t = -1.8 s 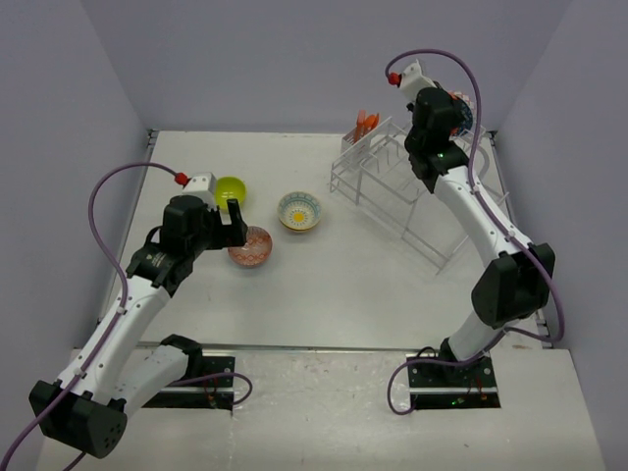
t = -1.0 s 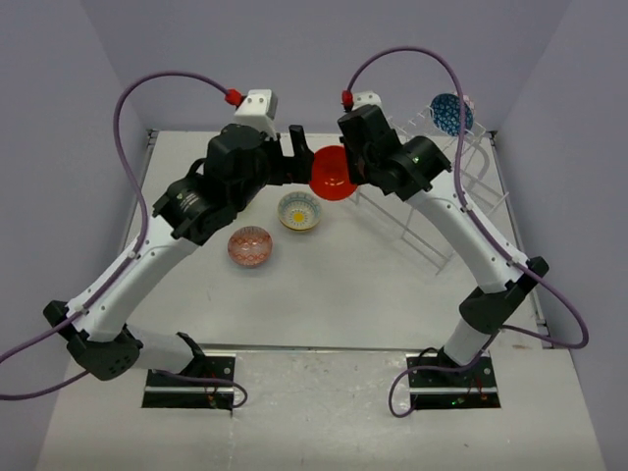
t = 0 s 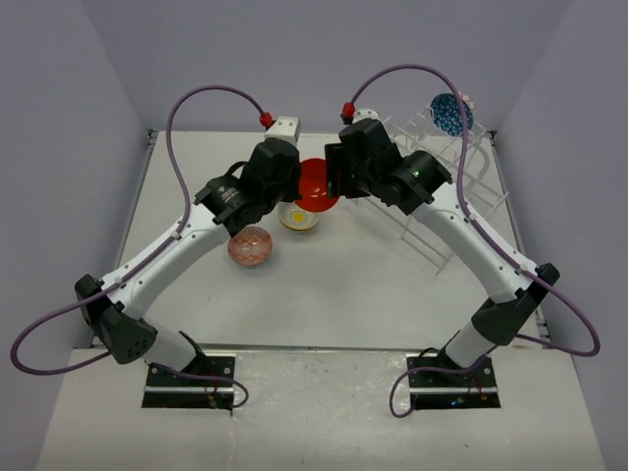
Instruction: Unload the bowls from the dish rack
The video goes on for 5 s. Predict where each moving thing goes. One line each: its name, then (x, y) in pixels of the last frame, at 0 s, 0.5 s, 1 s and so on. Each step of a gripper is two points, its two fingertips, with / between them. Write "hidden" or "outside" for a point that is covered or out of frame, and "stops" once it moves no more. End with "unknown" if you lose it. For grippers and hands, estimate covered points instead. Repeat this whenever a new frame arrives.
orange bowl: (315, 184) (211, 168) (219, 176) (222, 180) (226, 188) stops
robot's left gripper: (293, 179)/(293, 179) (195, 179)/(195, 179) (207, 186)/(207, 186) (208, 189)/(208, 188) (209, 195)/(215, 191) (196, 196)/(217, 182) (188, 200)/(216, 184) (176, 214)/(213, 206) (194, 232)/(229, 228) stops
robot's right gripper: (329, 186)/(354, 183) (347, 195)/(387, 192) (364, 207)/(403, 201) (363, 209)/(403, 203) (365, 209)/(405, 204) (363, 210)/(402, 204) (368, 184)/(409, 178) (440, 119)/(481, 107) (456, 114)/(487, 94) (457, 116)/(482, 102) (473, 114)/(494, 106)

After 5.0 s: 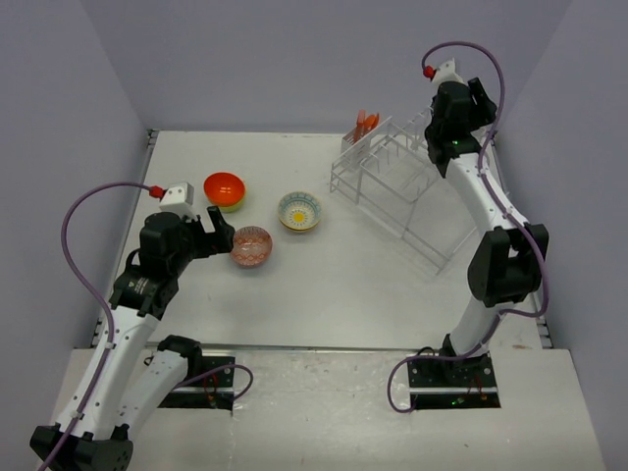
blue patterned bowl: hidden hidden (455, 113) (461, 112) (468, 112) (430, 131) (351, 167) (302, 203) (287, 213) (245, 224) (244, 234)
robot's left gripper: (197, 232)/(232, 228) (198, 232)/(233, 229) (198, 232)/(233, 229) (199, 232)/(234, 229) (200, 232)/(234, 229) (198, 230)/(233, 227) (229, 176)/(267, 177) (255, 192)/(286, 197) (273, 202)/(273, 202) (219, 228)/(219, 228) (227, 242)/(227, 242)
robot's right gripper: (473, 114)/(494, 106) (476, 110)/(477, 109) (476, 110)/(477, 110) (481, 113)/(482, 113) (496, 113)/(497, 113) (474, 117)/(476, 118) (377, 164)/(379, 164) (324, 202)/(325, 202) (315, 207)/(316, 207) (308, 211)/(344, 204) (325, 225)/(360, 216)

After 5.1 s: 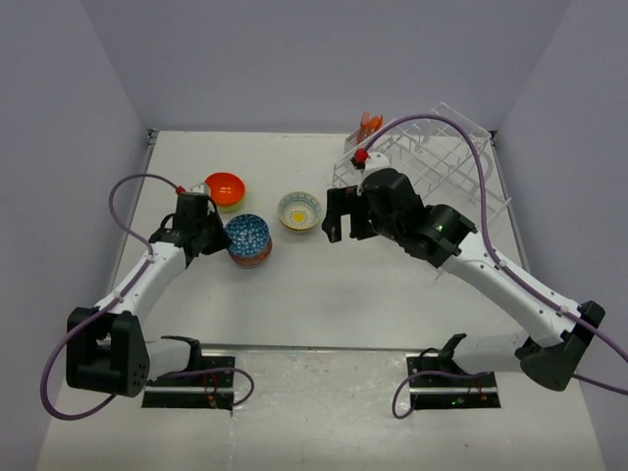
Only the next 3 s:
robot's left gripper: (229, 242)/(229, 242) (231, 247)/(232, 246) (226, 246)/(236, 243) (212, 240)/(237, 231) (141, 221)/(182, 207) (142, 238)/(183, 226) (147, 239)/(188, 227)
robot's right gripper: (324, 225)/(360, 217) (323, 228)/(358, 219) (324, 225)/(358, 215) (326, 224)/(360, 215) (419, 216)/(457, 216) (445, 239)/(485, 242) (439, 242)/(480, 245)

